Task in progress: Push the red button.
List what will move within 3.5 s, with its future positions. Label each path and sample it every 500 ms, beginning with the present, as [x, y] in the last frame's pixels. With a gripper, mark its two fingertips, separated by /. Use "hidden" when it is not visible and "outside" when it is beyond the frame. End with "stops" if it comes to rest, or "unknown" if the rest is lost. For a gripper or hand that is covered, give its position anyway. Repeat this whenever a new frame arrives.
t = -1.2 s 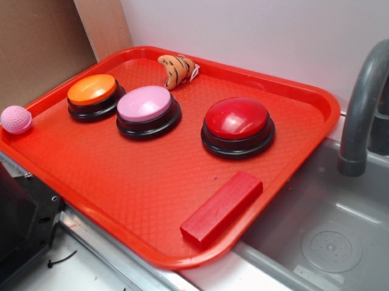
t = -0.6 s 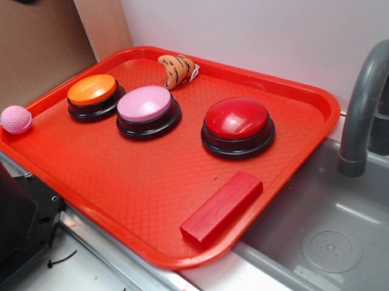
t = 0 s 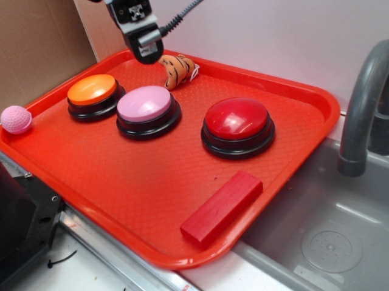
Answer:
robot's right gripper: [143, 33]/[161, 57] [192, 59]/[212, 80] [236, 83]/[261, 105] [237, 100]/[261, 127] [240, 104]/[264, 129] [225, 82]/[246, 109] [217, 62]/[239, 89] [210, 51]/[232, 79]

